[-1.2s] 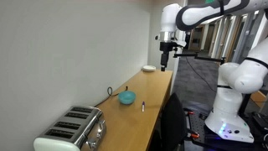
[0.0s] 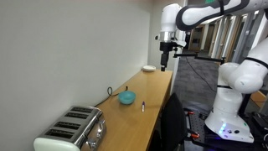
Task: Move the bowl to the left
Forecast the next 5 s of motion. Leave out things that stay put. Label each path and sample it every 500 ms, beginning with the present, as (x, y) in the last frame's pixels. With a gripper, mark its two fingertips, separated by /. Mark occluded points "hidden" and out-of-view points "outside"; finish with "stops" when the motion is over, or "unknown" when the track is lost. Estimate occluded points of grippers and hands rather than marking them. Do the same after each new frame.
teal bowl: (127, 98) (127, 98) (127, 98) (127, 98) (127, 98) (127, 98) (127, 98) (127, 98) (126, 98) (125, 106) (125, 115)
gripper: (164, 67)/(163, 71) (160, 71)/(158, 75) (151, 82)/(148, 87) (142, 88)/(140, 95) (134, 94)/(133, 101) (128, 96)/(127, 103) (126, 99)/(126, 102) (127, 101)/(127, 101) (125, 102)/(125, 102) (123, 114)/(123, 114) (123, 123)/(122, 123)

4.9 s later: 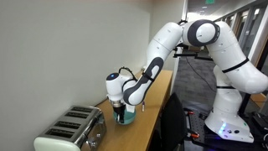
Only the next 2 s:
gripper: (122, 122)/(122, 123) (123, 124)/(123, 125) (122, 117)/(119, 124) (131, 99)/(126, 106) (136, 84)/(130, 88)

